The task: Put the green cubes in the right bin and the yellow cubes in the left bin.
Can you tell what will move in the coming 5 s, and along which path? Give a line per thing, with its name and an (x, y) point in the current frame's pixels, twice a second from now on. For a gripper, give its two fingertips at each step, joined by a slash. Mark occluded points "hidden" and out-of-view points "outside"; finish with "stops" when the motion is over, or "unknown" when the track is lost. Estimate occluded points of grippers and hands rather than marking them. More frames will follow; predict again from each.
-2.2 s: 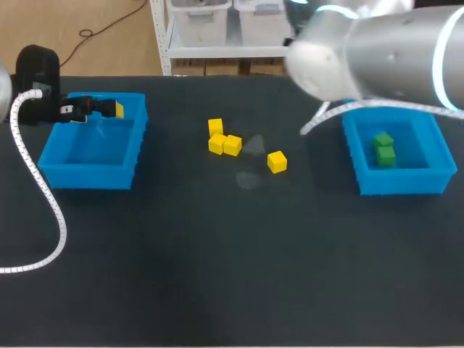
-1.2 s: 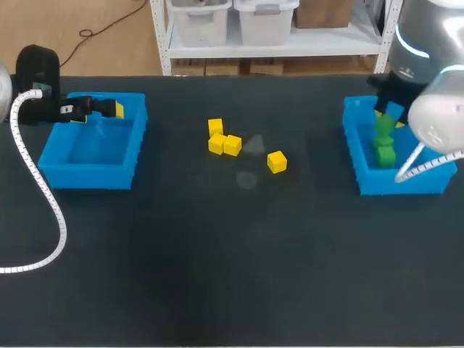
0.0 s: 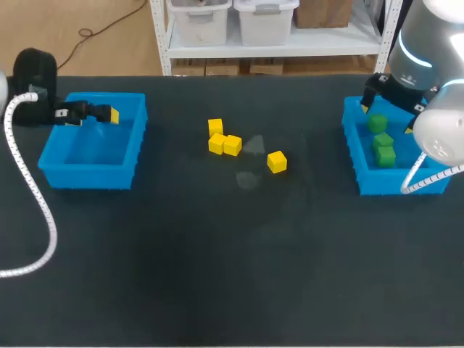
yellow cube: (277, 162) (277, 162) (277, 162) (277, 162) (277, 162) (277, 162) (276, 162) (249, 137) (204, 94) (116, 108) (86, 133)
robot's left gripper: (81, 120)/(115, 119) (162, 88)/(190, 100) (233, 97)/(256, 112) (264, 137)/(287, 155) (261, 152)/(285, 173) (262, 145)/(287, 167) (264, 149)/(287, 173) (265, 155)/(273, 164) (203, 97)/(214, 105) (110, 110)/(125, 114) (76, 133)/(94, 136)

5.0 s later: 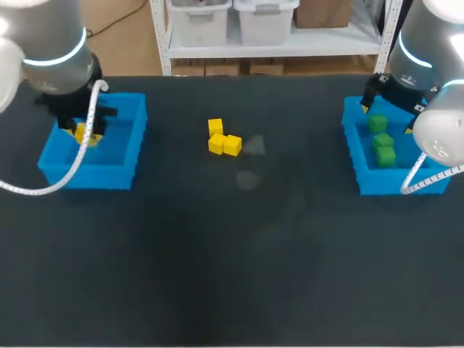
yellow cube: (86, 133) (94, 143) (103, 152) (112, 161) stops
yellow cube: (215, 128) (215, 128) (215, 128) (215, 128) (215, 128) (215, 128) (215, 128) (215, 128) (215, 128) (213, 129) (204, 124)
robot's left gripper: (76, 133)/(94, 136) (104, 91)/(145, 104) (186, 93)/(218, 112) (218, 106)/(247, 124) (215, 111)/(245, 128) (198, 123)/(230, 138) (202, 126)/(238, 133) (198, 132)/(234, 133) (200, 131)/(236, 132) (208, 135)/(221, 135) (201, 129)/(214, 131)

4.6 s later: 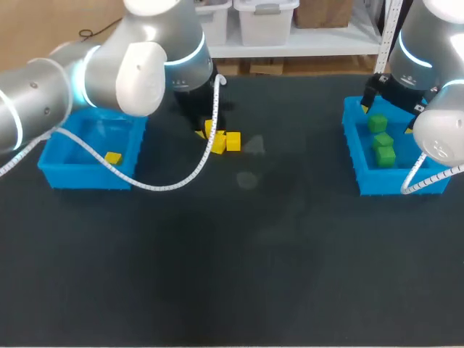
yellow cube: (212, 129) (202, 123) (156, 104) (108, 147) (97, 167) stops
yellow cube: (233, 141) (233, 141) (233, 141) (233, 141) (233, 141) (233, 141) (233, 141) (233, 141) (233, 141) (235, 144) (243, 146)
robot's left gripper: (206, 136)/(219, 135) (199, 128)/(211, 130) (150, 107)/(165, 110) (86, 128)/(108, 130) (113, 107)/(158, 114) (182, 101)/(217, 121) (204, 114)/(223, 141) (214, 126)/(216, 155) (230, 134)/(216, 160) (223, 134)/(209, 156) (214, 142)/(208, 157)

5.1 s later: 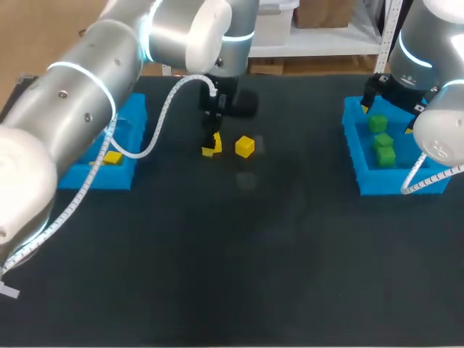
yellow cube: (214, 143) (212, 113) (166, 87) (115, 101) (94, 150) (88, 154) stops
robot's left gripper: (213, 142)/(209, 154) (214, 121)/(214, 129) (157, 79)/(161, 87) (109, 104)/(117, 110) (82, 104)/(102, 119) (151, 79)/(179, 100) (194, 95)/(225, 112) (227, 117)/(257, 136) (223, 126)/(253, 144) (227, 133)/(256, 151) (236, 141)/(251, 151)

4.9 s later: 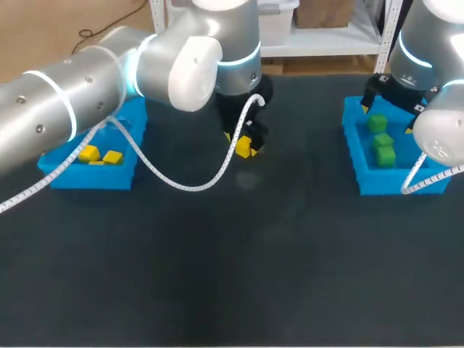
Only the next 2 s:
yellow cube: (244, 146) (239, 115) (177, 77) (118, 96) (99, 116)
robot's left gripper: (234, 140)/(253, 152) (238, 117)/(248, 122) (175, 77)/(187, 82) (114, 96)/(128, 99) (95, 116)/(109, 118)

